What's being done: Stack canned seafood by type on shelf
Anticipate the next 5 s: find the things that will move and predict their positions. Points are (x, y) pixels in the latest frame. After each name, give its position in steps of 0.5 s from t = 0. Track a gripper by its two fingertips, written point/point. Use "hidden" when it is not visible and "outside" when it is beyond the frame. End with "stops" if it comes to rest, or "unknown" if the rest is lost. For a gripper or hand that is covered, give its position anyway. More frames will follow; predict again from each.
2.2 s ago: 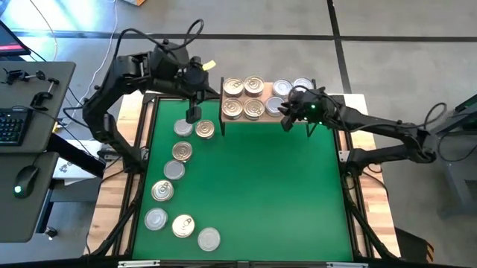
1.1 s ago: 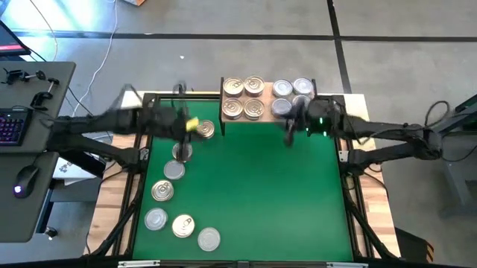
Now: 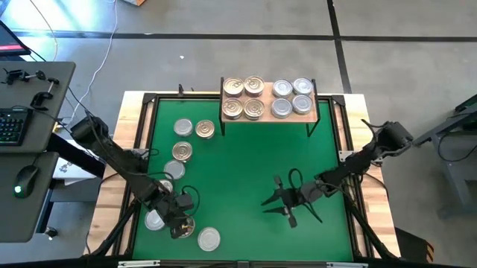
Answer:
gold pull-tab can: (184, 226) (221, 198) (242, 177) (242, 177) (243, 177) (243, 180) (242, 182) (242, 182) (243, 182) (244, 172) (235, 108)
robot's left gripper: (186, 224)/(186, 224) (223, 203)/(223, 203) (226, 188)/(226, 188) (227, 176)/(227, 176) (240, 172)/(240, 172) (236, 179)/(236, 179) (235, 182)/(235, 182) (234, 181)/(234, 181) (236, 179)/(236, 179) (223, 177)/(223, 177) (211, 166)/(211, 166)
robot's right gripper: (262, 211)/(261, 206) (256, 201)/(254, 195) (248, 188)/(249, 179) (253, 184)/(253, 167) (253, 186)/(256, 170) (252, 199)/(253, 181) (249, 197)/(245, 182) (248, 188)/(245, 177) (245, 187)/(244, 181) (249, 181)/(248, 174) (236, 108)/(236, 100)

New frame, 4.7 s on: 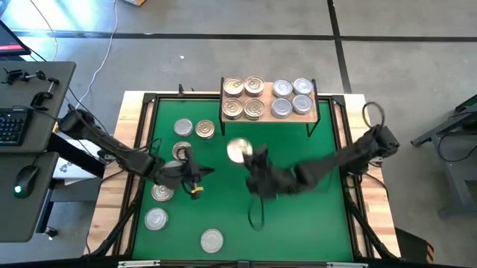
gold pull-tab can: (239, 151) (232, 79) stops
silver can: (212, 240) (212, 240) (212, 240) (212, 240) (212, 240) (212, 240) (212, 240) (212, 240) (212, 240) (221, 224) (233, 203)
robot's left gripper: (215, 170)/(215, 170) (210, 164)/(210, 164) (210, 163)/(210, 163) (210, 163)/(210, 163) (210, 163)/(210, 163) (208, 167)/(208, 167) (214, 177)/(214, 177) (225, 212)/(225, 212) (206, 242)/(206, 242) (221, 229)/(221, 229) (229, 205)/(229, 205)
robot's right gripper: (244, 160)/(244, 153) (234, 88)/(234, 80) (235, 86)/(235, 78) (236, 90)/(236, 79) (236, 90)/(235, 79) (231, 126)/(231, 115) (239, 204)/(237, 196) (242, 218)/(242, 211) (244, 213)/(244, 206) (243, 210)/(243, 204) (252, 206)/(252, 200)

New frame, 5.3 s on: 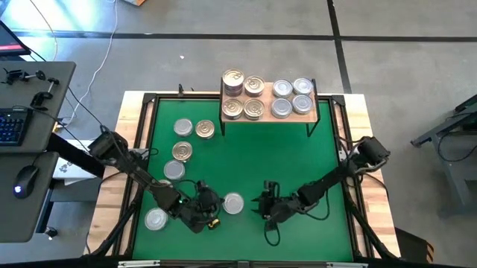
robot's left gripper: (225, 201)/(225, 201) (228, 201)/(228, 201) (237, 204)/(237, 204) (229, 196)/(229, 196) (228, 191)/(228, 191) (222, 188)/(222, 188) (220, 186)/(220, 186) (220, 191)/(220, 191) stops
robot's right gripper: (251, 209)/(251, 201) (243, 213)/(241, 197) (236, 214)/(235, 197) (237, 212)/(238, 196) (240, 211)/(241, 195) (243, 211)/(245, 195) (245, 212)/(246, 196) (245, 212)/(247, 195) (245, 213)/(246, 196) (245, 213)/(246, 196) (245, 216)/(242, 200)

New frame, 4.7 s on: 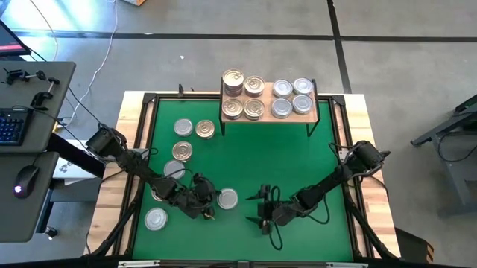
silver can: (227, 199) (227, 198) (227, 197) (236, 194) (246, 192) (269, 147) (296, 91) (302, 81) stops
robot's left gripper: (220, 193)/(220, 193) (220, 192)/(220, 192) (220, 190)/(220, 190) (220, 190)/(220, 190) (217, 190)/(217, 190) (217, 185)/(217, 185) stops
robot's right gripper: (246, 217)/(245, 200) (242, 209)/(239, 195) (236, 203)/(230, 192) (229, 198)/(227, 192) (243, 197)/(242, 192) (282, 121)/(284, 114) (305, 81)/(307, 75) (305, 84)/(307, 78) (305, 88)/(308, 80) (306, 91)/(309, 80) (312, 95)/(315, 82)

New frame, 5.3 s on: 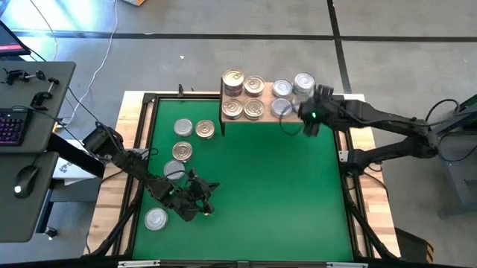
gold can with pink label: hidden hidden hidden hidden (215, 208) (219, 205) (223, 203) (227, 200) (232, 197) hidden hidden
robot's left gripper: (220, 184)/(220, 184) (223, 199)/(223, 199) (167, 191)/(167, 191) (161, 189)/(161, 189) (218, 204)/(218, 204) (229, 207)/(229, 207) (226, 198)/(226, 198) (224, 197)/(224, 197) (225, 197)/(225, 197) (226, 194)/(226, 194) (222, 195)/(222, 195)
robot's right gripper: (304, 112)/(309, 99) (280, 185)/(280, 171) (276, 193)/(279, 180) (273, 197)/(276, 184) (273, 197)/(275, 184) (272, 195)/(275, 183) (271, 195)/(273, 183) (271, 195)/(273, 183) (248, 205)/(245, 190) (235, 200)/(226, 186) (234, 199)/(228, 190)

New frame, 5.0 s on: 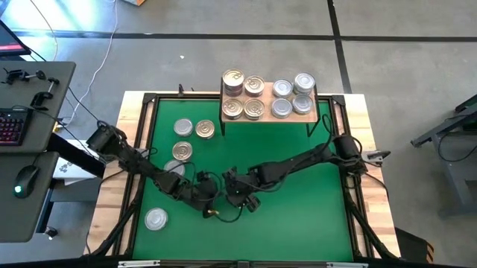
gold can with pink label: hidden (251, 182) (258, 105) (253, 80) stops
robot's left gripper: (222, 195)/(222, 195) (217, 195)/(217, 195) (221, 193)/(221, 193) (223, 193)/(223, 193) (223, 193)/(223, 193) (223, 193)/(223, 193) (223, 193)/(223, 193) (225, 194)/(225, 194) (212, 197)/(212, 197) (175, 171)/(175, 171) (180, 172)/(180, 172)
robot's right gripper: (234, 199)/(228, 190) (251, 184)/(247, 176) (258, 101)/(260, 91) (253, 82)/(254, 73) (253, 84)/(255, 71) (249, 89)/(251, 74) (254, 92)/(257, 76) (265, 167)/(265, 150) (260, 207)/(261, 191) (251, 208)/(253, 192) (250, 209)/(252, 193)

